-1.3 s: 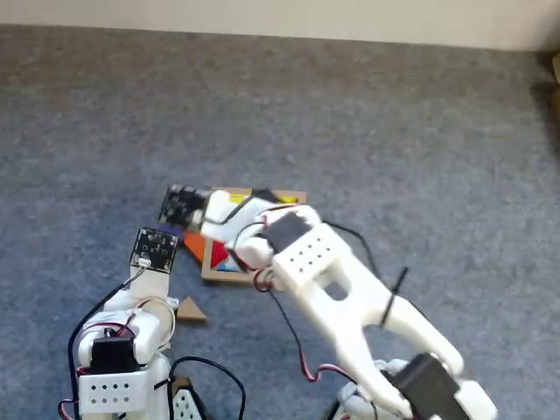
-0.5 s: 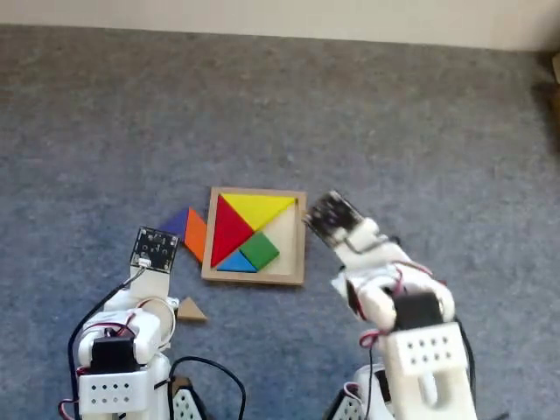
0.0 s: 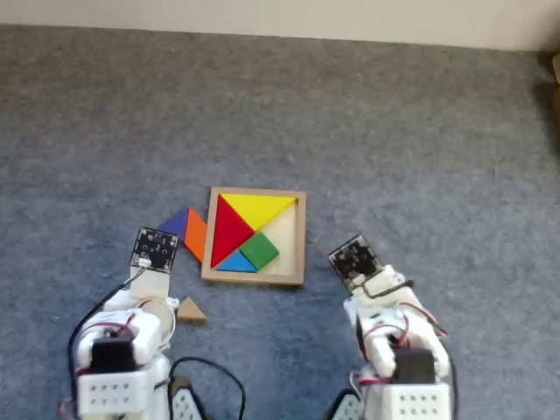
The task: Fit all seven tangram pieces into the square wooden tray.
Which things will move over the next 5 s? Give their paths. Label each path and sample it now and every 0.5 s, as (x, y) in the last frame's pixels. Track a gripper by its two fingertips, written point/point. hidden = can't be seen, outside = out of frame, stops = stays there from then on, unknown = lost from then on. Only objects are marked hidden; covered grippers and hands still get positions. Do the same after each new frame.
purple triangle: (173, 228) (173, 228) (173, 228) (173, 228) (173, 228) (173, 228) (173, 228) (173, 228) (172, 228) (149, 218) (146, 216)
left gripper: (153, 321)/(162, 324) (153, 321)/(162, 324) (153, 321)/(162, 324) (153, 321)/(162, 324) (149, 318)/(158, 321) (142, 312)/(151, 314) (135, 294)/(149, 298) (156, 252)/(187, 263) (161, 229)/(188, 245) (139, 216)/(165, 230) (141, 216)/(172, 232)
right gripper: (366, 319)/(374, 314) (370, 317)/(379, 314) (373, 315)/(383, 314) (377, 313)/(387, 314) (378, 320)/(388, 320) stops

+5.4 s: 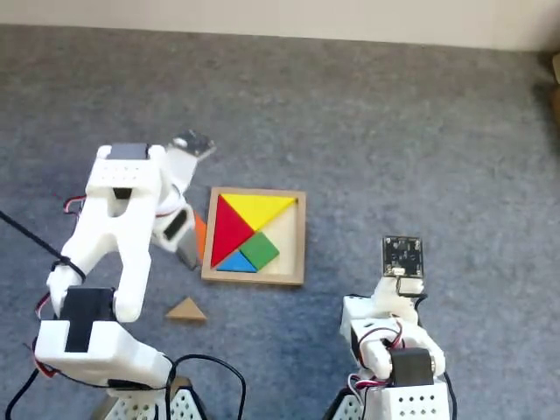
small tan triangle: (187, 312) (189, 312) (190, 312) (190, 311) (188, 309) (185, 305) (185, 306) (185, 305) (184, 298) (190, 275) (223, 252)
left gripper: (165, 245)/(193, 269) (167, 276)/(192, 300) (169, 306)/(191, 331) (173, 307)/(189, 327) (179, 302)/(204, 324) (182, 298)/(198, 314) (179, 299)/(200, 323) (179, 299)/(194, 316) (178, 291)/(191, 305) (185, 269)/(197, 282) (217, 245)/(231, 255)

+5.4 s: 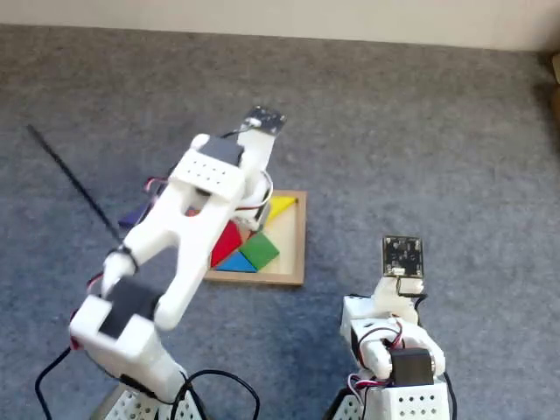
small tan triangle: (248, 228) (275, 228) (287, 239) (287, 239) (287, 239) (277, 233) (271, 229) stops
left gripper: (242, 221)/(257, 230) (270, 224)/(285, 232) (270, 224)/(305, 237) (263, 222)/(293, 236) (283, 236)/(294, 244) (273, 230)/(282, 237) (246, 219)/(260, 227) (196, 201)/(224, 214) (171, 205)/(204, 223) (164, 223)/(194, 247) (170, 225)/(201, 246)

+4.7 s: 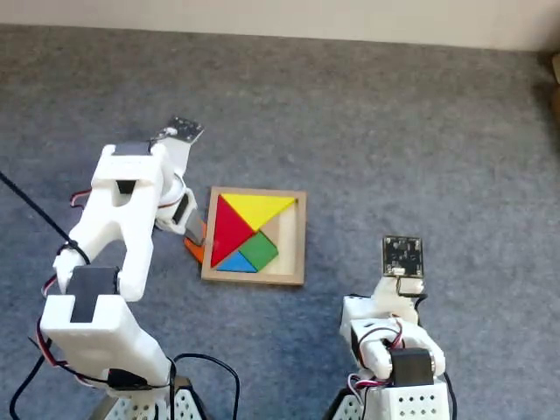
orange parallelogram: (195, 234) (195, 234) (193, 234) (193, 234) (193, 234) (193, 233) (192, 229) (191, 227) (210, 222) (242, 231) (263, 236)
left gripper: (170, 224)/(200, 245) (169, 226)/(201, 245) (169, 224)/(200, 242) (177, 220)/(208, 237) (169, 222)/(201, 237) (166, 222)/(197, 238) (180, 221)/(204, 235) (188, 220)/(206, 232) (207, 214)/(223, 225) (243, 218)/(259, 227) (262, 220)/(287, 233)

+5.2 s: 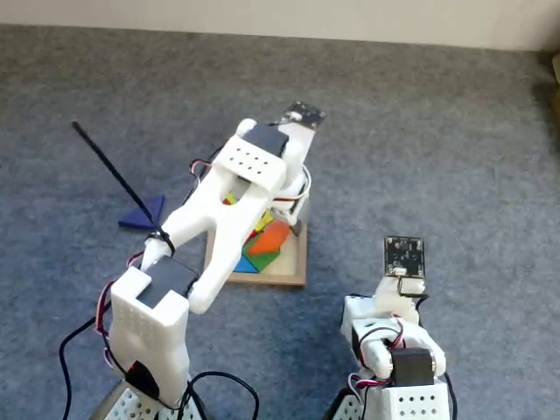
orange parallelogram: (271, 237) (273, 236) (273, 233) (282, 231) (282, 231) (283, 232) (284, 232) (287, 233) (289, 230) (291, 225) (291, 225)
left gripper: (270, 220)/(297, 235) (255, 225)/(272, 242) (269, 237)/(277, 245) (280, 239)/(289, 247) (276, 241)/(284, 248) (271, 242)/(280, 250) (268, 242)/(277, 250) (267, 234)/(277, 242) (270, 225)/(279, 233) (274, 216)/(283, 223) (283, 218)/(292, 225)

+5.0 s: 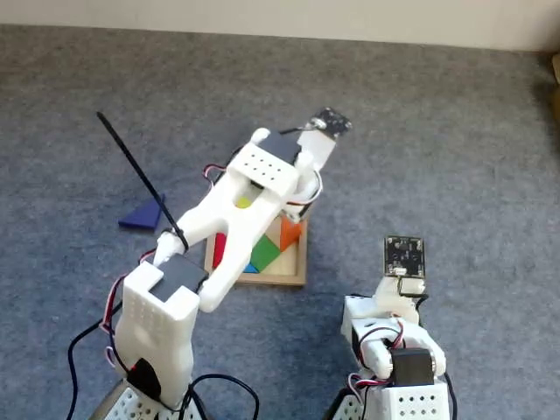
orange parallelogram: (291, 225) (291, 225) (290, 233) (290, 239) (287, 240) (286, 234) (286, 226) (286, 222) stops
left gripper: (283, 218)/(292, 225) (279, 215)/(289, 222) (282, 215)/(292, 222) (292, 223)/(300, 230) (290, 228)/(299, 236) (286, 232)/(295, 240) (283, 236)/(291, 244) (275, 226)/(284, 233) (247, 207)/(257, 212) (179, 192)/(199, 201) (128, 194)/(162, 210)

